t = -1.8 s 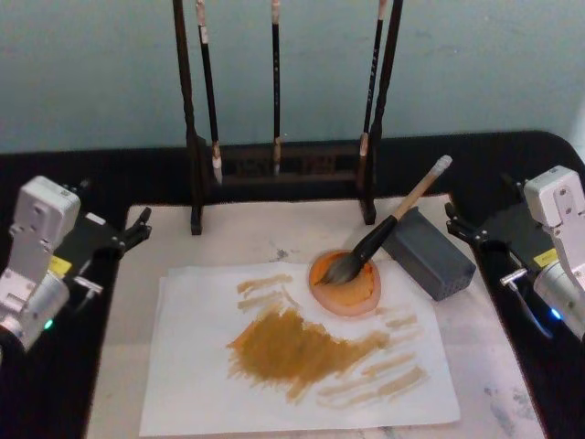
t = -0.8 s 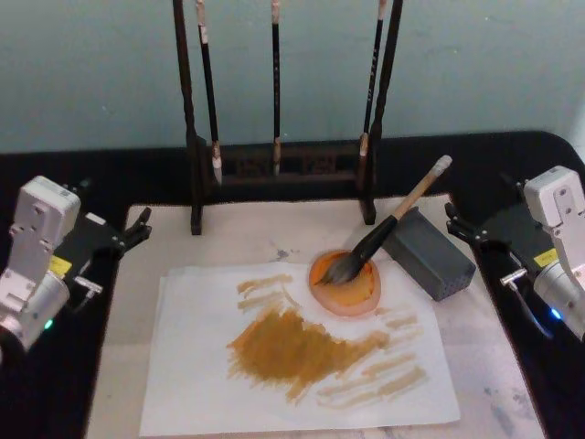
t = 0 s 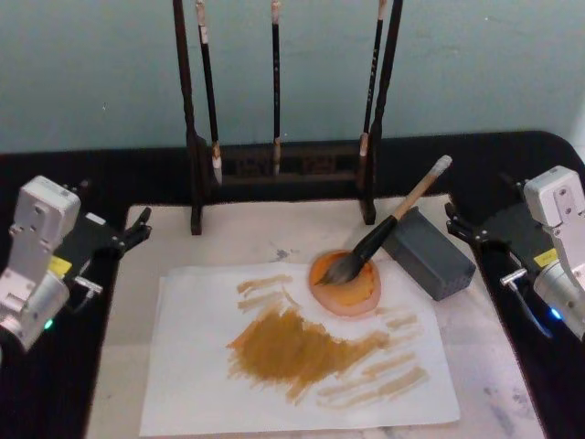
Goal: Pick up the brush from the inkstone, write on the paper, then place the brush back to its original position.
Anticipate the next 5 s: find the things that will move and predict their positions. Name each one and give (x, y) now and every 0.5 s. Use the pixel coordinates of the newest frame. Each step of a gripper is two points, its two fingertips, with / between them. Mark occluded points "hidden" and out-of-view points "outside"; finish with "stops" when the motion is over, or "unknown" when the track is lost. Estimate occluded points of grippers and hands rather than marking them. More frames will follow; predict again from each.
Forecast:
robot's right gripper: (448, 204)/(501, 173) (446, 205)/(499, 178) (448, 194)/(494, 191) (447, 180)/(486, 196) (429, 172)/(466, 192) (429, 162)/(461, 187) (427, 160)/(456, 189) (419, 169)/(449, 196) (409, 167)/(439, 194) (406, 165)/(436, 191) (404, 163)/(435, 188)

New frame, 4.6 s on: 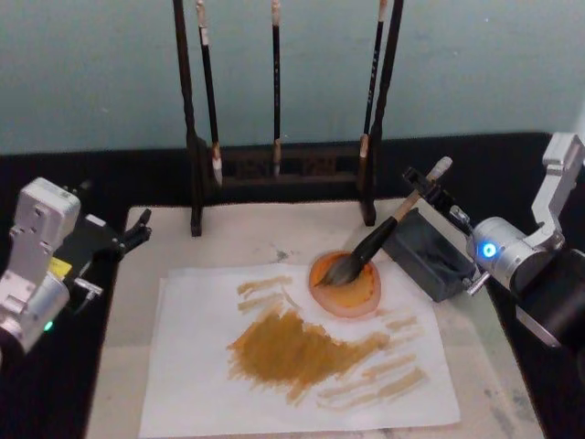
large calligraphy brush with wooden handle: (378, 232) (378, 232) (378, 232) (378, 232) (378, 230) (379, 222) (380, 214) (380, 206) (372, 199) (363, 193) (341, 189)
robot's right gripper: (405, 164)/(435, 191) (405, 163)/(435, 189) (404, 163)/(435, 189) (408, 166)/(430, 186) (416, 173)/(424, 180) (418, 175)/(424, 180) (419, 165)/(425, 170) (414, 142)/(420, 147) (403, 124)/(411, 126) (378, 122)/(387, 119) (338, 119)/(348, 114)

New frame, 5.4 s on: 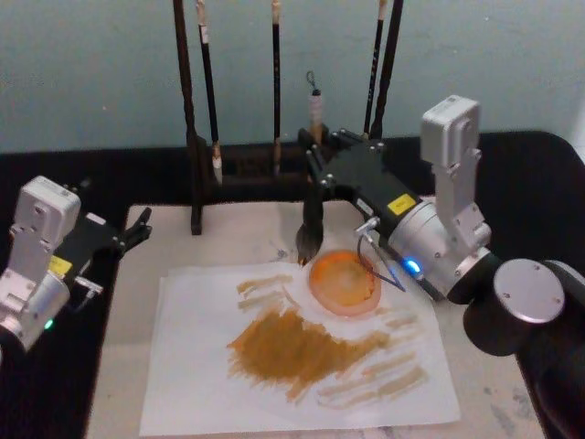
large calligraphy brush with wooden handle: (314, 186) (299, 201) (294, 212) (294, 221) (298, 232) (305, 232) (313, 229) (334, 201) (364, 200) (387, 206) (392, 212)
robot's right gripper: (303, 128)/(313, 121) (284, 148)/(294, 141) (276, 159)/(285, 152) (275, 172)/(284, 164) (278, 186)/(288, 177) (286, 193)/(296, 184) (296, 182)/(306, 173) (332, 145)/(342, 139) (387, 129)/(396, 127) (422, 147)/(429, 150) (437, 156)/(443, 160)

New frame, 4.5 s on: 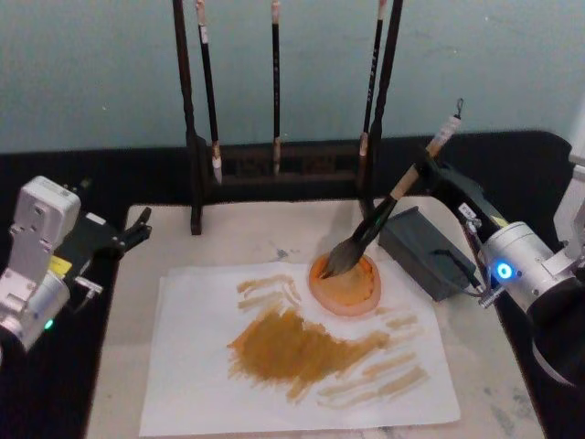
large calligraphy brush with wooden handle: (387, 206) (392, 211) (393, 217) (394, 225) (396, 226) (397, 227) (397, 228) (399, 231) stops
robot's right gripper: (421, 146)/(428, 149) (437, 156)/(442, 160) (437, 164)/(442, 169) (438, 174)/(443, 178) (442, 175)/(447, 180) (444, 179)/(449, 184) (441, 175)/(450, 185) (434, 168)/(456, 190) (432, 166)/(458, 193) (442, 173)/(468, 201) (459, 191)/(485, 220)

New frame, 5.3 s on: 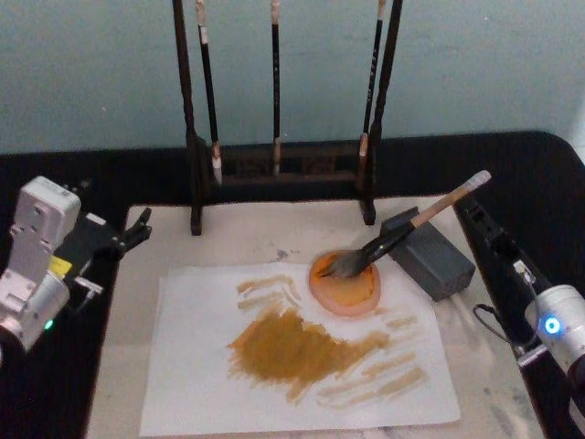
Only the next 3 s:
robot's right gripper: (470, 196)/(500, 224) (449, 197)/(503, 203) (430, 207)/(491, 194) stops

